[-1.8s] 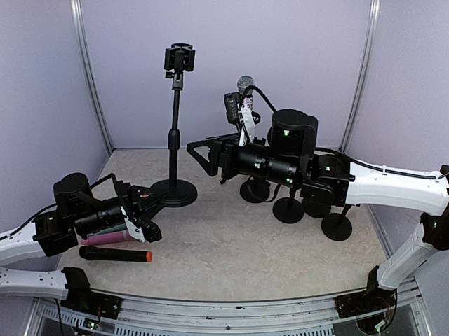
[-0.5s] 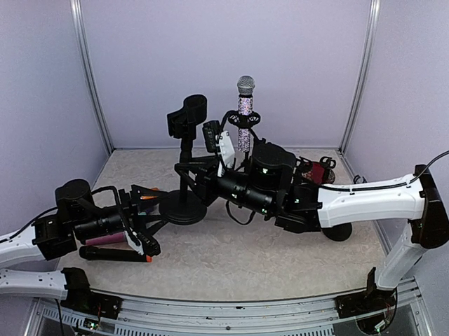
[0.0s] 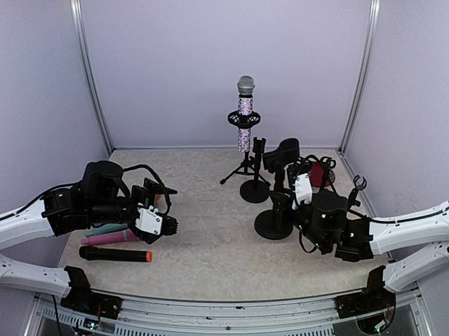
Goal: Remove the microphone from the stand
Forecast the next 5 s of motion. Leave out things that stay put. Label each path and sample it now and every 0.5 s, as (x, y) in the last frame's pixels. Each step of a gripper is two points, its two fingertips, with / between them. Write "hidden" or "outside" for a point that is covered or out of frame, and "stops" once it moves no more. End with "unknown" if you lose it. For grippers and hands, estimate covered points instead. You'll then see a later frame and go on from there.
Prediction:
tall black round-base stand: (278, 190) (313, 209) (315, 213) (312, 214) (280, 181) (259, 178) (243, 186) (249, 210) (275, 247) (280, 255) (279, 252)
robot's left gripper: (175, 191)/(169, 228) (168, 170)/(171, 206) (160, 164)/(166, 196) (154, 154)/(163, 181) (144, 149)/(154, 171) (139, 158)/(150, 180) (139, 156)/(149, 178) (138, 154)/(149, 176) (138, 153)/(149, 176) (144, 159)/(153, 183) (146, 162)/(154, 187)
robot's right gripper: (271, 193)/(278, 190) (309, 207)/(315, 207) (306, 209)/(321, 209) (294, 201)/(320, 199) (257, 143)/(291, 139) (244, 137)/(271, 131) (252, 136)/(275, 133) (245, 139)/(259, 135) (251, 146)/(266, 142) (282, 246)/(298, 249) (269, 252)/(281, 259)

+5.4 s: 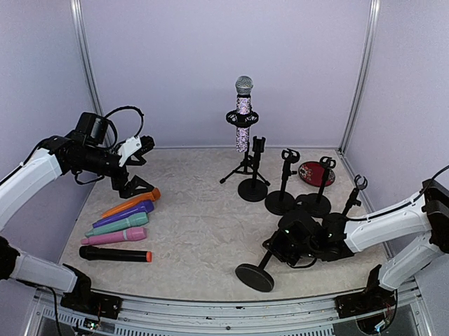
tall black round-base stand: (274, 246) (280, 245) (297, 236) (304, 221) (308, 221) (313, 222) (315, 223) (313, 228) stops
robot's left gripper: (145, 163)/(152, 189) (145, 166)/(151, 192) (145, 164)/(152, 190) (145, 161)/(152, 188) (146, 160)/(152, 187) (147, 161)/(153, 189) (147, 160)/(153, 188) (145, 157)/(152, 182) (140, 153)/(148, 176) stops
robot's right gripper: (266, 245)/(269, 249) (271, 252)/(276, 256) (283, 241)/(289, 243) (300, 218)/(307, 218) (296, 218)/(314, 217) (295, 219)/(329, 217) (286, 227)/(323, 225) (243, 222)/(285, 213) (234, 105)/(271, 106) (230, 97)/(258, 93) (230, 94)/(241, 91)

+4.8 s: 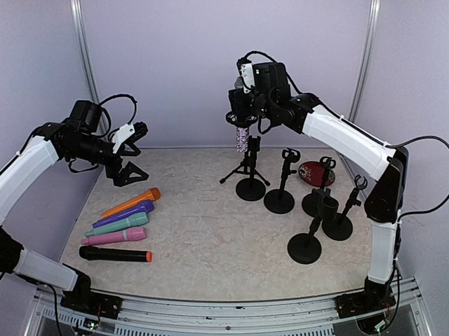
glittery microphone: (243, 113) (230, 113) (216, 120) (199, 129) (199, 147) (199, 160) (197, 165) (197, 167) (202, 164) (215, 141) (206, 128)
black tripod stand with shock mount: (245, 147) (237, 148) (222, 157) (194, 175) (195, 188) (197, 196) (196, 200) (199, 201) (203, 199) (209, 197) (211, 196)
robot's left gripper: (139, 154)/(147, 177) (139, 153)/(147, 177) (139, 153)/(146, 177) (139, 153)/(146, 176) (146, 158)/(152, 180) (164, 146)/(168, 167) (179, 159)/(181, 172) (194, 168)/(195, 178) (202, 169)/(203, 174) (209, 168)/(210, 173) (204, 161)/(208, 183)
robot's right gripper: (231, 98)/(250, 93) (221, 94)/(232, 91) (207, 101)/(217, 98) (191, 107)/(199, 104) (192, 128)/(200, 122) (190, 144)/(199, 136) (185, 149)/(196, 140) (182, 152)/(194, 141) (186, 149)/(198, 138) (204, 127)/(217, 117) (247, 72)/(261, 68)

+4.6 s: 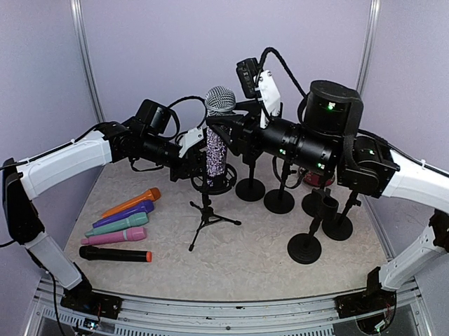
glittery microphone: (218, 134) (203, 127) (188, 119) (166, 123) (140, 129) (122, 149) (116, 184) (118, 193) stops
robot's left gripper: (210, 167)/(211, 173) (200, 159)/(205, 187) (153, 135)/(158, 163) (151, 131)/(147, 154) (154, 140)/(152, 149) (116, 155)/(120, 161) (109, 185)/(114, 191) (113, 191)/(119, 202) (120, 159)/(129, 177) (171, 147)/(174, 176) (187, 152)/(186, 180)
robot's right gripper: (210, 118)/(223, 108) (265, 53)/(279, 51) (229, 62)/(243, 59) (150, 119)/(163, 113) (146, 107)/(165, 102) (204, 69)/(239, 70) (214, 123)/(250, 117) (246, 129)/(275, 128) (255, 179)/(276, 180) (221, 207)/(238, 209) (206, 207)/(219, 211)

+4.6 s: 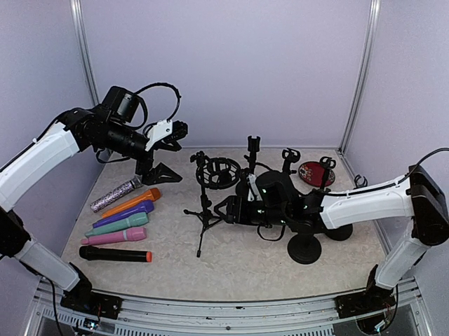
robot's left gripper: (179, 149)/(180, 179) (189, 153)/(188, 180) (194, 156)/(193, 181) (194, 155)/(194, 179) (194, 155)/(195, 178) (194, 161)/(194, 183) (196, 158)/(196, 180) (193, 155)/(193, 178) (193, 156)/(193, 178) (192, 156)/(193, 178) (189, 154)/(190, 175)
robot's right gripper: (215, 209)/(232, 211) (205, 204)/(216, 208) (204, 204)/(210, 207) (204, 202)/(207, 203) (202, 201)/(206, 201) (199, 203)/(210, 202) (201, 196)/(208, 200) (202, 201)/(207, 204) (204, 204)/(209, 208) (204, 204)/(207, 206) (200, 204)/(203, 204)

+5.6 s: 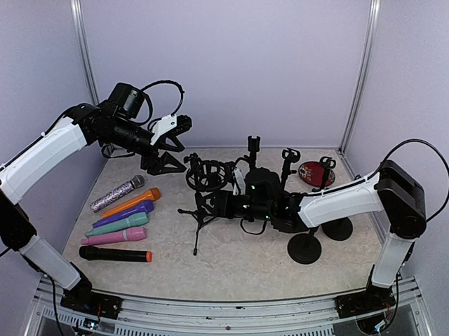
black tripod stand with shock mount: (203, 195) (202, 196) (201, 197) (200, 198) (199, 202) (200, 206) stops
robot's left gripper: (183, 150)/(185, 170) (184, 151)/(185, 170) (184, 151)/(185, 170) (183, 151)/(185, 170) (183, 151)/(184, 170) (183, 151)/(184, 170) (183, 154)/(184, 173) (184, 164)/(185, 181) (184, 165)/(185, 182) stops
robot's right gripper: (201, 200)/(211, 202) (198, 201)/(204, 205) (199, 202)/(202, 204) (197, 202)/(201, 203) (200, 202)/(212, 203) (206, 203)/(213, 208) (198, 198)/(202, 205) (197, 199)/(199, 203) (198, 198)/(199, 202) (199, 199)/(202, 201) (197, 199)/(204, 199)

